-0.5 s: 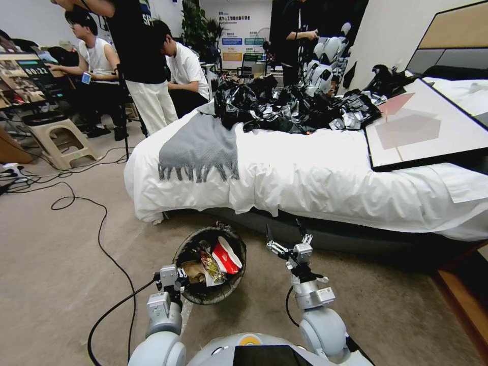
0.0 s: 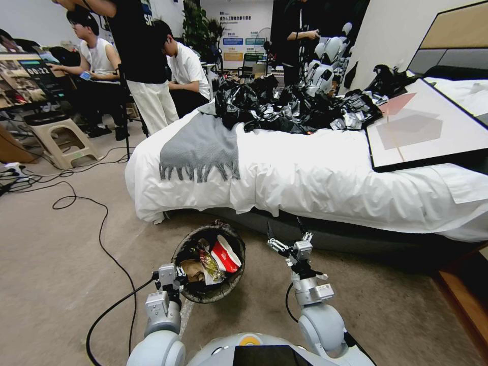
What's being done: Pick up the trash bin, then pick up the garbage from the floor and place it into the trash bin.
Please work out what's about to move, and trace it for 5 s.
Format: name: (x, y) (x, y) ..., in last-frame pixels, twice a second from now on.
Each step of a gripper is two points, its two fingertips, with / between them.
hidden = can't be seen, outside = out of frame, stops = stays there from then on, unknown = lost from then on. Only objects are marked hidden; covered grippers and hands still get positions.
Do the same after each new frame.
trash bin with black liner: (209, 263) (207, 262) (206, 261) (205, 261) (205, 261) (205, 261) (206, 261) (208, 263) (214, 270) (218, 278) (219, 281)
robot's left gripper: (177, 258)/(177, 258) (176, 257)/(176, 257) (174, 258)/(175, 258) (173, 257)/(173, 257) (172, 257)/(172, 257) (173, 257)/(173, 257) (173, 257)/(173, 257) (176, 258)/(176, 258) (185, 269)/(185, 269) (192, 279)/(192, 279) (194, 284)/(194, 283)
robot's right gripper: (296, 218)/(268, 223) (296, 215)/(268, 220) (292, 216)/(264, 221) (290, 215)/(263, 220) (290, 215)/(262, 221) (290, 216)/(262, 222) (287, 216)/(260, 223) (287, 216)/(259, 223) (288, 216)/(260, 223) (286, 217)/(259, 224) (284, 219)/(257, 227)

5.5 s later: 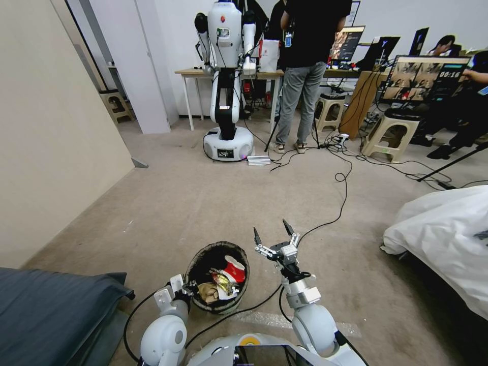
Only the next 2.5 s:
robot's left gripper: (193, 283)/(197, 281) (188, 283)/(202, 276) (182, 277)/(201, 268) (167, 258)/(192, 251) (157, 239)/(188, 235) (156, 237)/(189, 235)
robot's right gripper: (281, 221)/(254, 229) (281, 221)/(253, 230) (280, 221)/(252, 230) (281, 221)/(254, 229) (295, 223)/(266, 227) (311, 230)/(281, 232)

